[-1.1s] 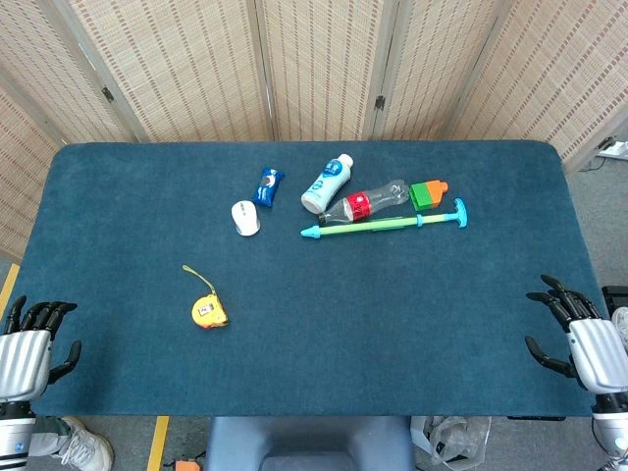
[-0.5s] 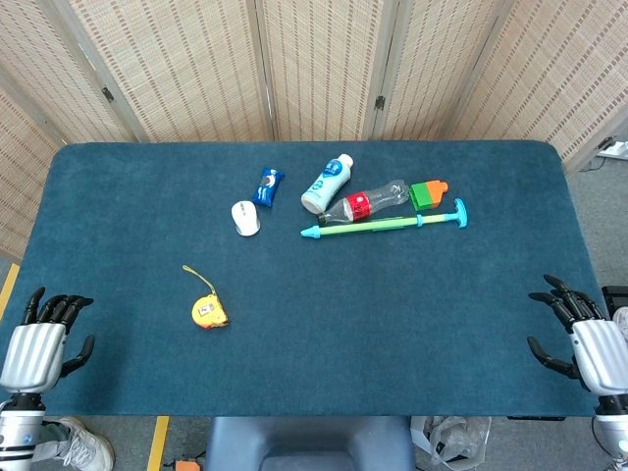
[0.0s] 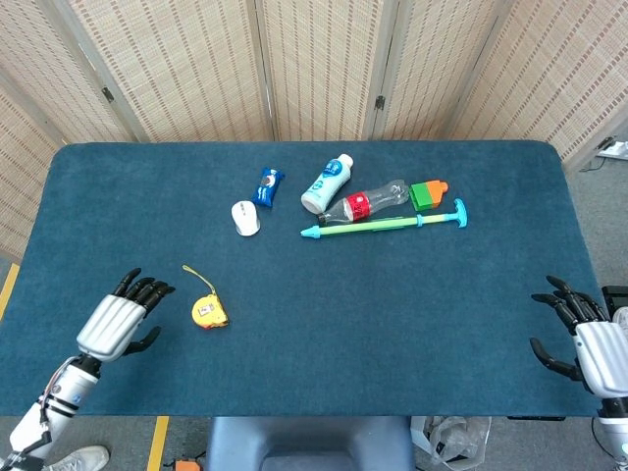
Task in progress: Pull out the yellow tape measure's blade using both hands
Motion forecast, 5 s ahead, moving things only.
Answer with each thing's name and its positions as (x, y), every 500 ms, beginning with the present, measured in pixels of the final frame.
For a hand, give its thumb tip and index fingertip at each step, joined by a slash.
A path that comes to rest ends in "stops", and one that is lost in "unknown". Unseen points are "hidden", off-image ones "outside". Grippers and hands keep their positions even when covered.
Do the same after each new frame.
yellow tape measure: (209, 311) (209, 311) (209, 311) (206, 313) (201, 316) (202, 317) (203, 317) (207, 305) (220, 294) (237, 290) (253, 291)
left robot hand: (159, 328)/(175, 288) (197, 330)/(223, 300) (205, 330)/(231, 302) (196, 331)/(221, 300) (188, 333)/(210, 298) (191, 333)/(211, 298) (193, 332)/(210, 300) (201, 321)/(213, 288) (212, 311)/(226, 275) (229, 308)/(244, 270) (245, 310)/(261, 271)
right robot hand: (532, 339)/(532, 296) (534, 339)/(534, 296) (536, 340)/(537, 297) (535, 340)/(535, 297) (532, 339)/(532, 296) (534, 339)/(534, 296) (532, 339)/(531, 296) (511, 335)/(507, 293) (442, 314)/(429, 275) (374, 301)/(362, 275) (316, 296)/(304, 276)

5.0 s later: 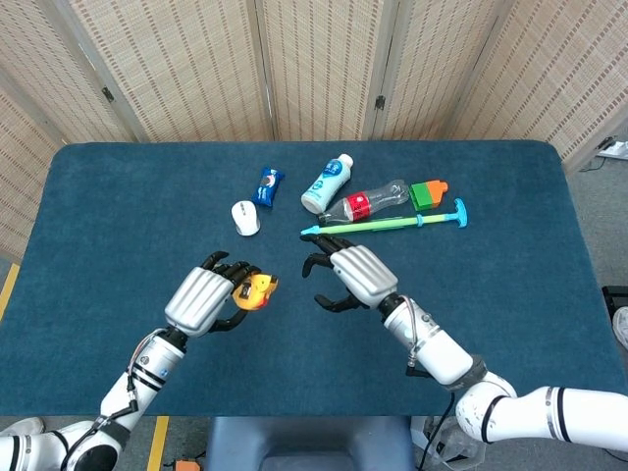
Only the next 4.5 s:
yellow tape measure: (253, 291) (259, 296) (262, 299) (261, 299) (259, 298) (259, 298) (257, 298) (244, 293) (223, 288) (212, 286)
left robot hand: (245, 310)/(261, 271) (251, 315)/(267, 274) (254, 318)/(270, 278) (253, 317)/(270, 278) (252, 316)/(267, 277) (251, 316)/(267, 277) (249, 315)/(265, 276) (235, 311)/(249, 273) (213, 306)/(226, 269) (200, 303)/(214, 267)
right robot hand: (316, 296)/(304, 276) (295, 293)/(286, 275) (287, 293)/(281, 278) (286, 295)/(281, 281) (286, 296)/(284, 286) (286, 295)/(288, 289) (287, 295)/(291, 290) (300, 294)/(307, 289) (330, 291)/(339, 287) (352, 289)/(363, 286)

